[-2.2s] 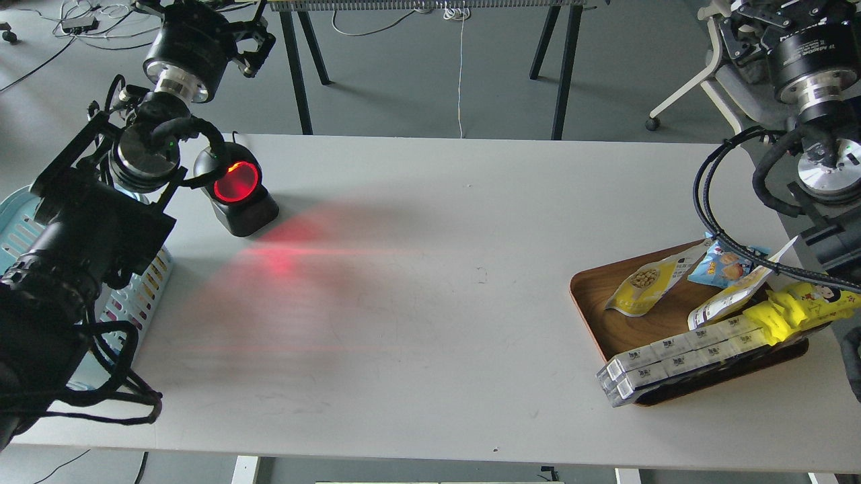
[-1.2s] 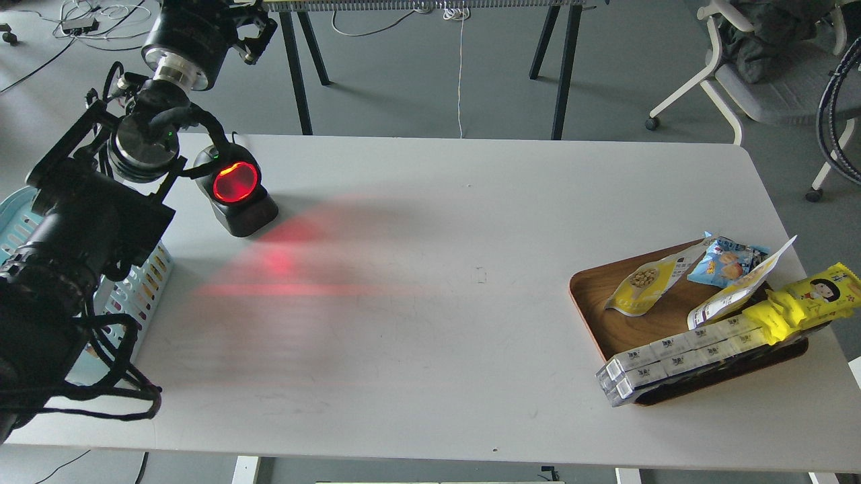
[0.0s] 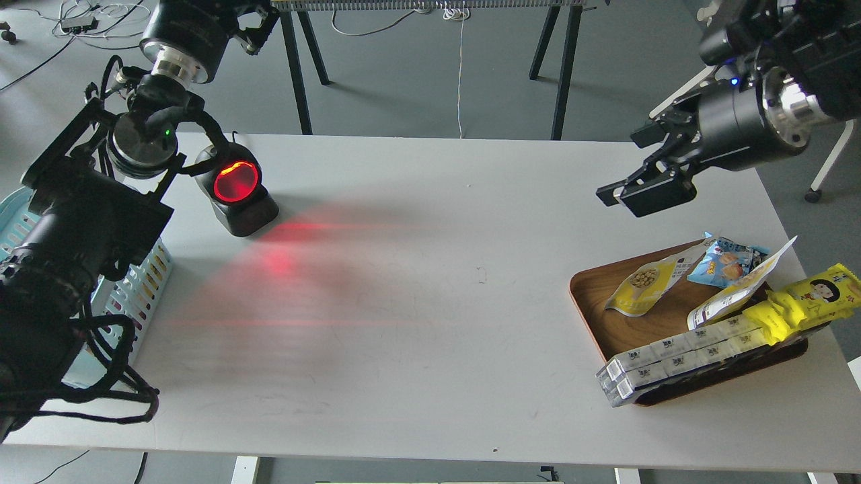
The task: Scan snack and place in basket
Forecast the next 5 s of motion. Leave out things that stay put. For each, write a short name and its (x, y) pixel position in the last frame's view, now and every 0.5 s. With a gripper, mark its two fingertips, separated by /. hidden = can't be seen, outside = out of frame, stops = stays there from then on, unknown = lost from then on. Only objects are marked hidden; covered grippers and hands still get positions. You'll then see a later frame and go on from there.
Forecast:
yellow and white snack pouch: (651, 281) (651, 281) (648, 279) (640, 277) (639, 282) (638, 279) (619, 261) (524, 243) (435, 282) (417, 295) (415, 297)
robot's right gripper: (603, 203)/(636, 153) (682, 270)/(700, 213) (681, 283)/(695, 240) (659, 272)/(672, 229) (656, 285)/(666, 245) (662, 274)/(663, 271) (646, 247)/(646, 247) (526, 218)/(526, 218) (450, 264)/(450, 264) (432, 280)/(432, 280) (429, 282)/(429, 282)

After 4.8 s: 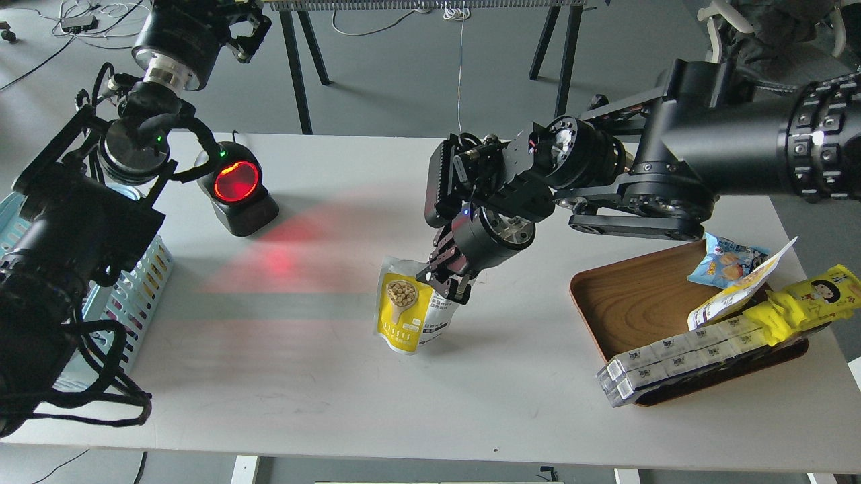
robot's left gripper: outside outside outside outside outside outside outside outside/(360, 33) (452, 183)/(416, 145) (479, 264)/(457, 209) (467, 305)/(451, 257)
robot's right gripper: (431, 284)/(431, 284) (429, 276)/(429, 276) (432, 274)/(433, 268) (432, 272)/(435, 241) (483, 213)/(509, 174) outside/(623, 24) outside outside outside (769, 2)/(700, 46) (717, 26)/(653, 65)

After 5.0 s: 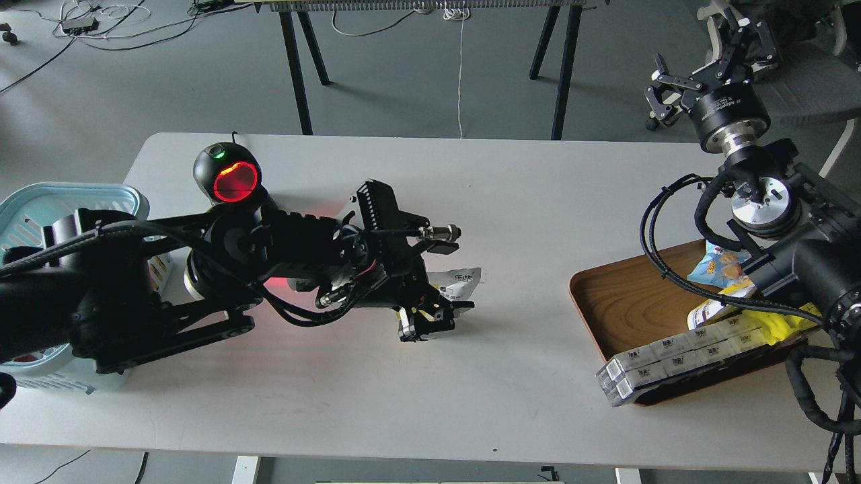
yellow and white snack pouch: (432, 298) (435, 296) (415, 268) (369, 242) (318, 221) (311, 223) (311, 213) (203, 193) (56, 173) (29, 250) (46, 307)
robot's left gripper: (465, 304)/(450, 258) (438, 281)/(437, 278) (439, 273)/(439, 272) (368, 217)/(368, 216) (313, 194)/(312, 193) (310, 199)/(310, 199) (318, 188)/(318, 187) (191, 160)/(191, 159) (33, 133)/(32, 132) outside (6, 243)/outside
robot's right gripper: (717, 26)/(653, 65) (721, 22)/(656, 61) (725, 18)/(660, 57) (732, 12)/(666, 52) (733, 8)/(666, 49) (736, 7)/(669, 48) (748, 5)/(680, 47) (750, 5)/(681, 47) (746, 4)/(678, 45) outside/(684, 42) (752, 1)/(683, 42)

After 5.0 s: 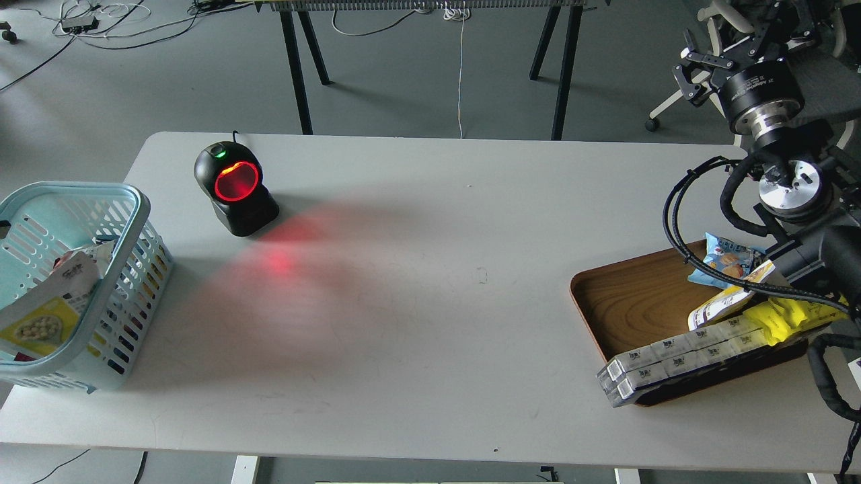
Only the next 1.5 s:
robot's left gripper: (8, 241)/outside (78, 36)/(52, 62) outside outside
robot's right gripper: (752, 1)/(683, 42) outside/(715, 10) outside outside/(744, 3)

